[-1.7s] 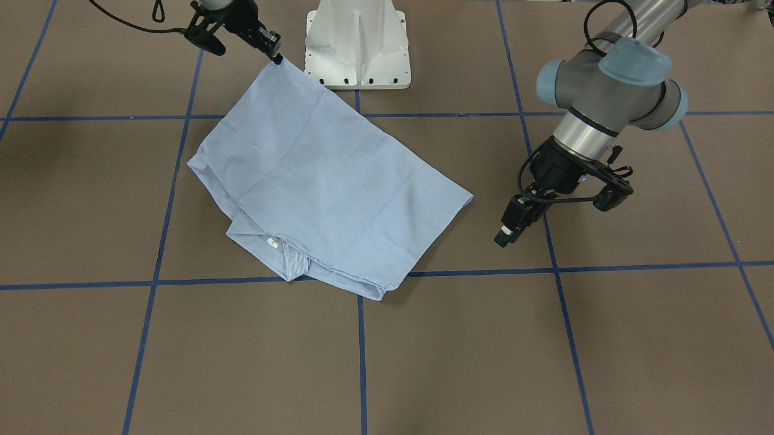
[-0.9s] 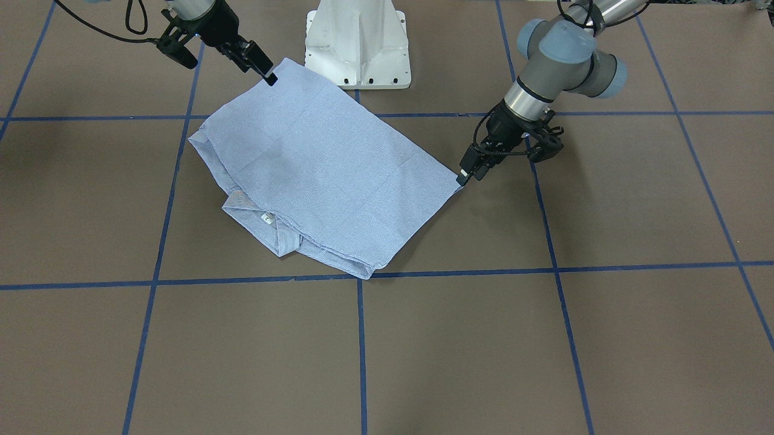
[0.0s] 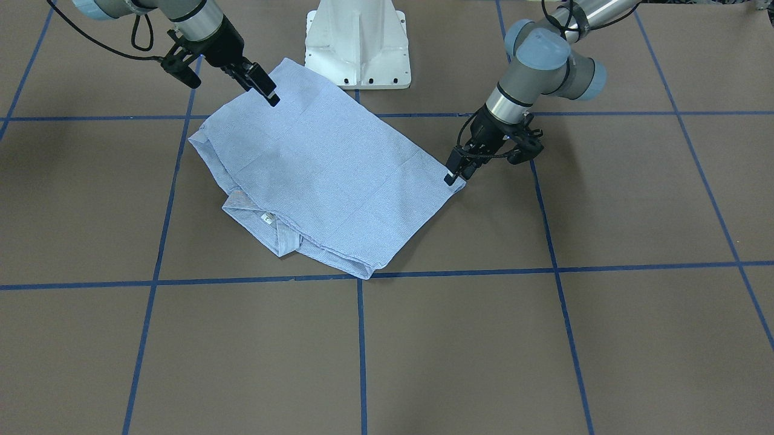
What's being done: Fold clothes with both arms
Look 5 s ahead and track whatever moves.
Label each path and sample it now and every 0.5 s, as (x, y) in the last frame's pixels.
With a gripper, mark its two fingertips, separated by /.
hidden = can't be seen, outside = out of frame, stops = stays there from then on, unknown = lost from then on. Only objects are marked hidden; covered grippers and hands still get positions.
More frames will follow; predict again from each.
light blue striped shirt: (321, 172) (321, 172) (330, 184) (346, 206) (362, 229) (365, 232) stops
robot's left gripper: (463, 179)/(447, 184) (461, 184)/(448, 189) (461, 192)/(460, 192) (480, 237)/(479, 237) (470, 323)/(470, 323) (469, 333)/(455, 339) (495, 294)/(476, 300) (501, 289)/(482, 295) stops
robot's right gripper: (276, 104)/(252, 91) (276, 108)/(252, 94) (278, 110)/(254, 96) (278, 111)/(253, 97) (278, 115)/(254, 101) (287, 125)/(264, 112) (303, 121)/(282, 108) (314, 123)/(297, 108) (315, 134)/(299, 118) stops

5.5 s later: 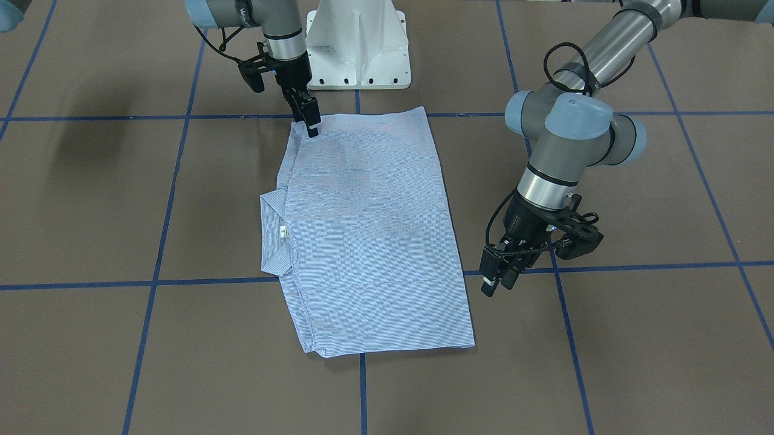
robot's left gripper: (505, 288)/(486, 294) (505, 287)/(486, 294) (502, 285)/(484, 291) (500, 253)/(483, 259) (458, 165)/(444, 168) (448, 147)/(434, 151) (446, 145)/(433, 149) (447, 145)/(434, 149) (448, 144)/(435, 148) (450, 142)/(437, 146) (439, 131)/(427, 136)
robot's right gripper: (313, 137)/(300, 122) (309, 132)/(307, 131) (310, 127)/(310, 127) (308, 123)/(308, 123) (308, 123)/(307, 123) (311, 125)/(303, 117) (313, 124)/(301, 112) (313, 125)/(301, 113) (312, 126)/(302, 116) (307, 122)/(307, 122) (307, 120)/(307, 119)

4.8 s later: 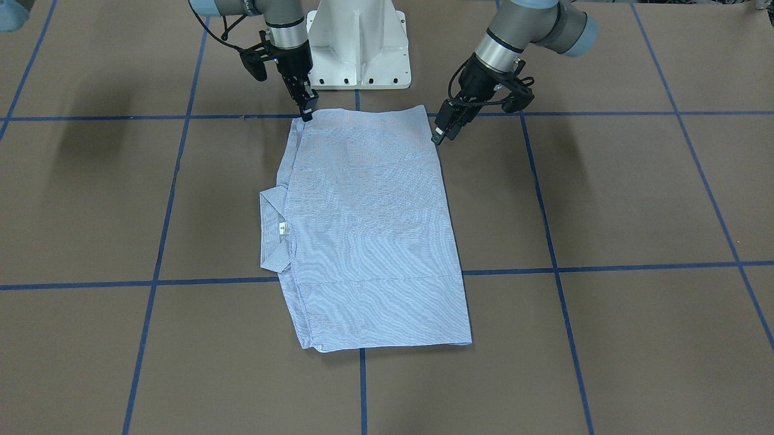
light blue striped shirt: (366, 231) (366, 231) (366, 231) (366, 231) (366, 231) (366, 229) (365, 209) (362, 188) (358, 168) (356, 157) (357, 164)
robot's left gripper: (447, 139)/(434, 143) (433, 122)/(421, 127) (430, 114)/(418, 120) (428, 111)/(417, 116) (423, 114)/(421, 116) (420, 112)/(420, 112) (412, 86)/(412, 86) (412, 44)/(412, 44) (414, 37)/(413, 37) (412, 32)/(412, 32) (413, 29)/(413, 29)
robot's right gripper: (307, 121)/(307, 121) (306, 119)/(306, 119) (307, 119)/(306, 119) (306, 119)/(306, 119) (306, 119)/(306, 119) (306, 119)/(306, 119) (302, 100)/(302, 100) (281, 75)/(281, 75) (280, 53)/(279, 53) (290, 30)/(290, 30) (284, 36)/(284, 36)

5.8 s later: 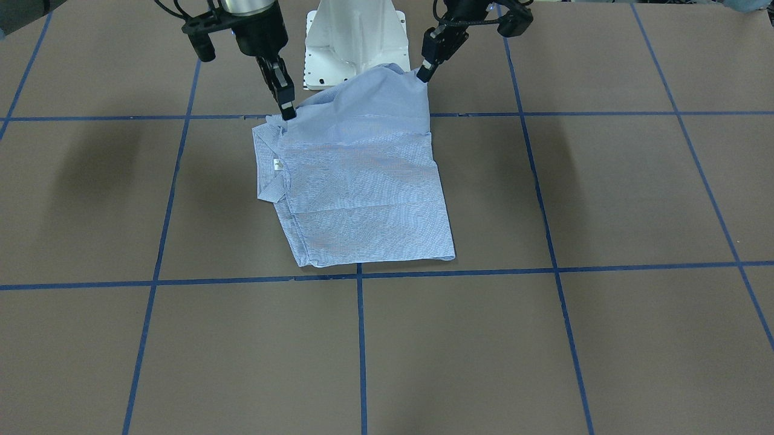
light blue striped shirt: (358, 175) (362, 188) (366, 201) (369, 213) (366, 215) stops
robot's left gripper: (422, 81)/(422, 81) (435, 138)/(435, 138) (440, 192)/(440, 192) (458, 245)/(457, 246) (489, 284)/(471, 293) (508, 279)/(480, 287) (586, 251)/(549, 246) (725, 252)/(673, 236) outside/(769, 227) outside outside
robot's right gripper: (290, 120)/(290, 119) (298, 183)/(298, 182) (305, 217)/(305, 216) (307, 245)/(307, 245) (309, 300)/(296, 281) (259, 320)/(234, 290) (146, 318)/(109, 300) outside outside outside outside

